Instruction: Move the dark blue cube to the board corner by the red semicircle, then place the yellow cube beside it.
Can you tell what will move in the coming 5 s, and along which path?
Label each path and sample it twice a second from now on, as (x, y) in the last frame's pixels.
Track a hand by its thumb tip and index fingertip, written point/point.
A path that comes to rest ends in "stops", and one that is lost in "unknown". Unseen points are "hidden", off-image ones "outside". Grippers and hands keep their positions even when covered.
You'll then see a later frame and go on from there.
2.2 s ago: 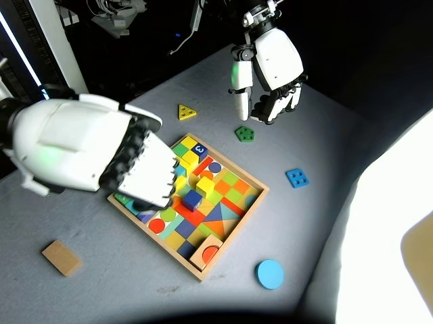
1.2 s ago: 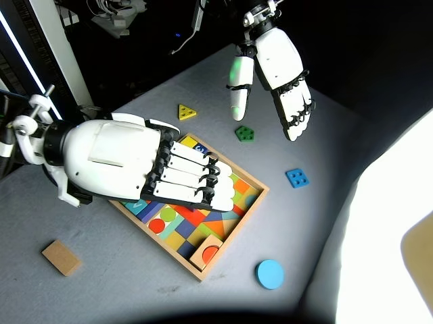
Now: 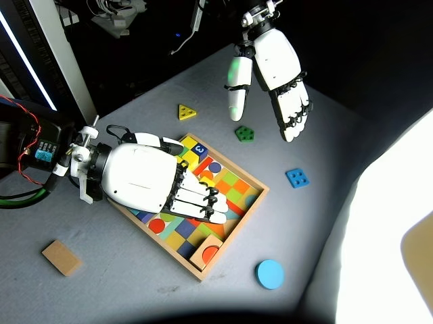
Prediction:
left robot hand: (181, 151)/(215, 193) (178, 153)/(210, 194) (175, 157)/(205, 196) (174, 163)/(202, 202) (173, 178)/(199, 220) (172, 192)/(197, 238) (174, 195)/(200, 245) (177, 194)/(207, 247) (180, 167)/(220, 216) (186, 132)/(231, 171) (193, 128)/(235, 166)

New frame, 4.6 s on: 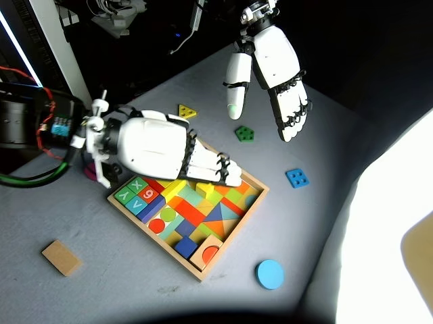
left robot hand: (187, 126)/(232, 164) (195, 129)/(235, 167) (192, 136)/(228, 173) (189, 143)/(221, 180) (186, 153)/(219, 193) (185, 172)/(216, 214) (183, 183)/(211, 226) (181, 186)/(209, 229) (182, 187)/(209, 231) (184, 190)/(216, 242) (174, 169)/(210, 229)

